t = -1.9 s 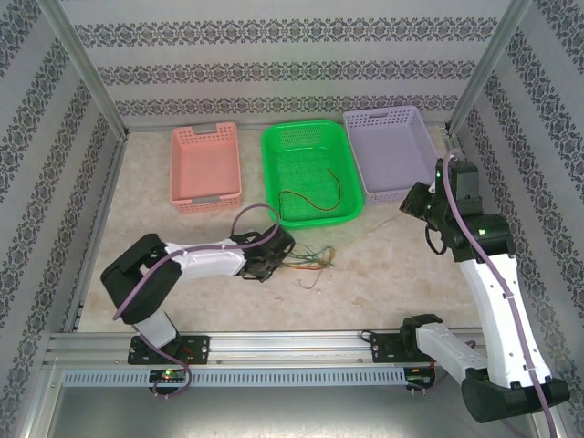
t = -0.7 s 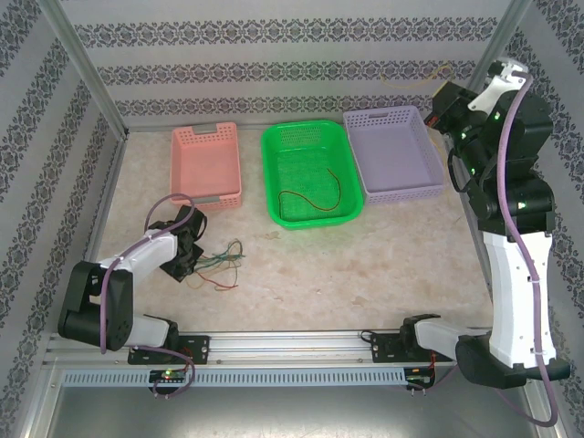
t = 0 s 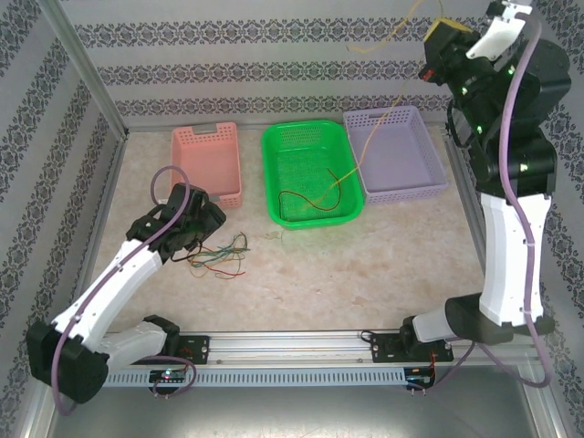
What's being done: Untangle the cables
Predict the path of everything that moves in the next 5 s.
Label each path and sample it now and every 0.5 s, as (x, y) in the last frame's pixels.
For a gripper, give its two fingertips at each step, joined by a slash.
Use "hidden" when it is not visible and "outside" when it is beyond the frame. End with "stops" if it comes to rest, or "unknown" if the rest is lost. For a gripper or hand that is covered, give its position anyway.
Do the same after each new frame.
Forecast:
yellow cable: (377, 115) (392, 64) (406, 67) (410, 103) (404, 129) (397, 145) (395, 142) (396, 149) (398, 149) (399, 150) (398, 158)
robot's left gripper: (200, 233)/(218, 218) (216, 229)/(232, 217) (229, 230)/(245, 219) (234, 233)/(251, 223) (235, 218)/(251, 208) (215, 236)/(231, 222) (201, 251)/(216, 235) (202, 249)/(216, 233) (201, 249)/(215, 233) (205, 245)/(219, 229) (205, 245)/(218, 229)
robot's right gripper: (437, 24)/(438, 24) (419, 3)/(420, 3) outside (441, 29)/(441, 30) (413, 100)/(414, 100) (402, 117)/(411, 124) (399, 117)/(414, 126) (387, 123)/(400, 134) (389, 138)/(402, 147) (410, 145)/(424, 156) (410, 159)/(410, 159)

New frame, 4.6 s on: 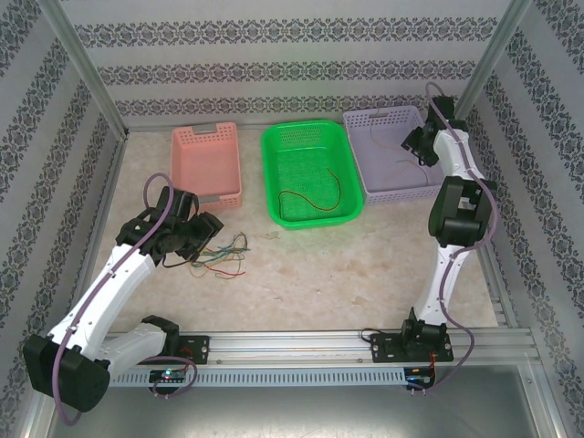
yellow cable: (400, 150) (398, 160) (397, 170) (388, 165) stops
yellow cable: (217, 260) (217, 260) (217, 260) (217, 260) (217, 260) (217, 260) (229, 265) (236, 258) (237, 244) (240, 249) (232, 255)
green cable: (222, 253) (222, 253) (222, 253) (222, 253) (222, 253) (224, 253) (234, 259) (243, 255) (248, 243) (253, 250) (246, 259)
green cable: (228, 250) (228, 250) (228, 250) (228, 250) (228, 250) (228, 250) (237, 258) (244, 254) (247, 242) (251, 248) (245, 257)
red cable: (212, 265) (212, 265) (212, 265) (212, 265) (212, 265) (213, 265) (222, 271) (231, 265) (239, 250) (247, 256) (236, 263)
robot's left gripper: (205, 246)/(219, 230) (205, 245)/(219, 230) (213, 246)/(226, 231) (214, 244)/(227, 230) (207, 254)/(222, 238) (203, 263)/(213, 249) (232, 252)/(233, 252) (234, 244)/(234, 244) (240, 209)/(240, 209) (241, 214)/(242, 214) (238, 224)/(238, 224)
robot's right gripper: (409, 148)/(423, 158) (409, 156)/(409, 157) (413, 166)/(413, 166) (412, 151)/(413, 151) (404, 154)/(416, 160) (323, 198)/(338, 200) (273, 243)/(289, 242) (257, 246)/(272, 247) (259, 248)/(275, 248) (256, 236)/(274, 242) (234, 248)/(250, 257)

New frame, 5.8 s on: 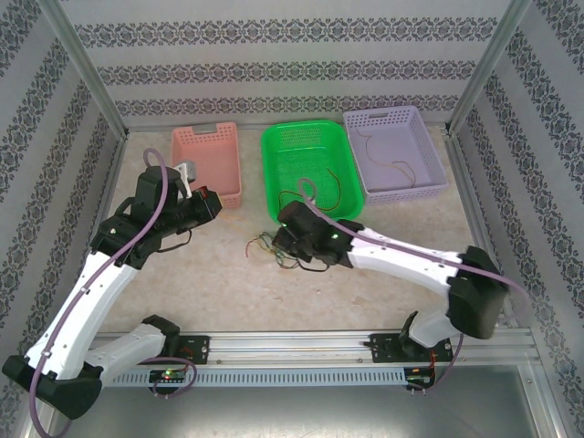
yellow cable: (250, 232) (276, 240) (281, 235) (278, 235) (268, 235) (261, 234) (253, 239) (239, 253) (250, 256) (274, 258) (271, 250)
green cable: (278, 252) (330, 260) (368, 257) (381, 258) (376, 255) (371, 253) (358, 246) (322, 256) (308, 259) (310, 253) (312, 243)
green cable: (274, 248) (323, 255) (360, 253) (368, 252) (353, 242) (345, 241) (330, 242) (299, 258) (285, 259) (290, 258) (278, 250)
red cable: (271, 253) (319, 257) (352, 255) (359, 255) (354, 254) (348, 254) (340, 254) (316, 271) (308, 279) (308, 278) (295, 264)
robot's left gripper: (219, 201)/(219, 201) (223, 213)/(223, 213) (217, 219)/(217, 219) (205, 211)/(205, 211) (181, 208)/(181, 208) (172, 206)/(172, 206) (166, 214)/(166, 214) (165, 223)/(166, 223) (181, 238)/(200, 223) (256, 267)/(274, 254) (275, 253)/(289, 246)
robot's right gripper: (280, 240)/(281, 240) (344, 246)/(344, 246) (397, 242)/(398, 242) (418, 244)/(419, 245) (431, 243)/(431, 244) (431, 241)/(431, 241) (426, 216)/(426, 217) (339, 212)/(340, 212) (308, 209)/(309, 209) (319, 209)/(320, 210) (317, 214)/(318, 214)

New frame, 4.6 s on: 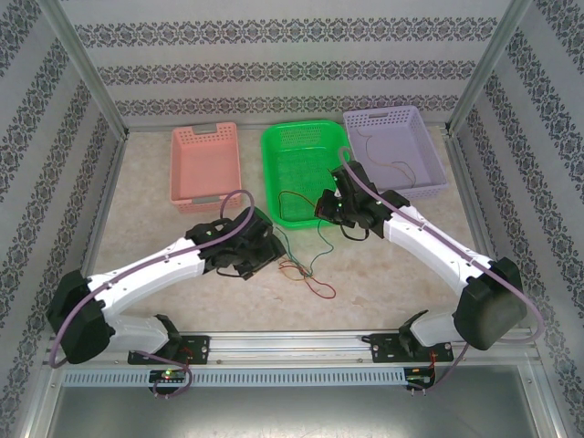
yellow cable: (279, 259) (269, 248) (258, 236) (258, 250) (258, 264) (258, 266) (259, 264) (258, 258) (252, 252) (247, 253) (246, 251)
green cable: (311, 252) (312, 241) (312, 230) (308, 249) (304, 267) (302, 275) (308, 269) (323, 245) (354, 207) (412, 169) (375, 162)
green cable: (291, 257) (275, 249) (258, 240) (260, 254) (261, 269) (260, 275) (264, 273) (265, 264) (256, 255) stops
red cable: (308, 278) (291, 261) (274, 244) (275, 260) (275, 276) (276, 282) (271, 284) (262, 280) (254, 272) (246, 273) (247, 268)
robot's left gripper: (261, 267)/(280, 254) (276, 252)/(285, 248) (229, 244)/(229, 244) (224, 245)/(224, 244) (219, 266)/(231, 251) (278, 266)/(297, 256) (277, 274)/(288, 273) (266, 257)/(266, 257) (257, 252)/(258, 252) (246, 259)/(246, 259) (234, 256)/(252, 251)
robot's right gripper: (319, 210)/(319, 210) (319, 213)/(319, 213) (383, 207)/(383, 208) (384, 215)/(385, 215) (355, 225)/(355, 225) (356, 222)/(356, 222) (363, 219)/(363, 219) (393, 194)/(393, 195) (407, 170)/(408, 170) (463, 114)/(463, 114) (465, 85)/(465, 85)

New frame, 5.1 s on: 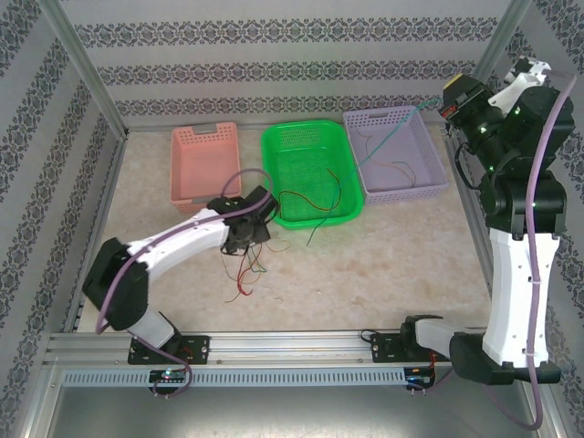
green cable: (364, 162) (345, 123) (301, 152) (280, 168) (270, 155) (216, 108) (187, 107) (198, 141) (202, 162) (203, 169) (203, 172)
robot's left gripper: (237, 243)/(258, 236) (238, 189)/(252, 171) (256, 160)/(276, 169) (278, 171)/(292, 185) (281, 173)/(281, 173) (213, 125)/(214, 125) (185, 99)/(185, 99) (196, 143)/(196, 143) (200, 165)/(201, 165) (201, 179)/(202, 178) (202, 185)/(203, 185)
robot's right gripper: (454, 80)/(455, 81) (371, 73)/(371, 73) (323, 74)/(323, 74) (305, 88)/(306, 89) (307, 86)/(313, 91) (352, 114)/(367, 126) (342, 131)/(356, 142) (334, 140)/(348, 150) (332, 146)/(345, 156) stops

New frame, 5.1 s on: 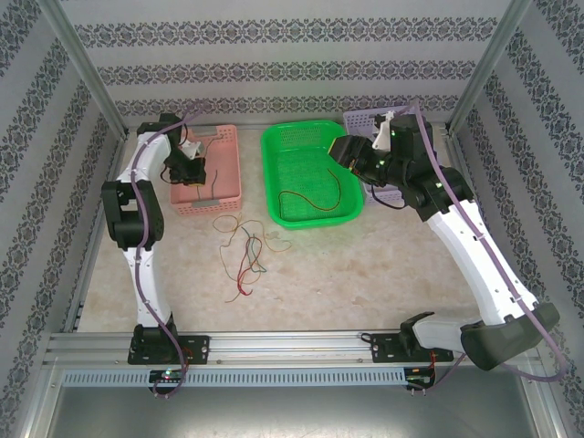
green cable: (203, 172) (201, 168) (198, 163) (195, 158) (197, 167) (198, 174) (195, 173) (190, 168) stops
robot's left gripper: (202, 185)/(202, 185) (180, 187)/(198, 186) (186, 185)/(190, 185) (195, 181)/(196, 181) (197, 195)/(198, 195) (192, 191)/(193, 191) (187, 191)/(190, 191) (180, 183)/(193, 188) (168, 158)/(180, 159) (210, 254)/(223, 249) (218, 262)/(229, 255)
robot's right gripper: (331, 149)/(344, 159) (329, 150)/(342, 160) (327, 152)/(340, 161) (327, 158)/(340, 167) (326, 161)/(339, 170) (325, 161)/(338, 170) (324, 162)/(336, 171) (323, 163)/(335, 172) (322, 166)/(334, 174) (281, 250)/(291, 247) (260, 273)/(270, 267)

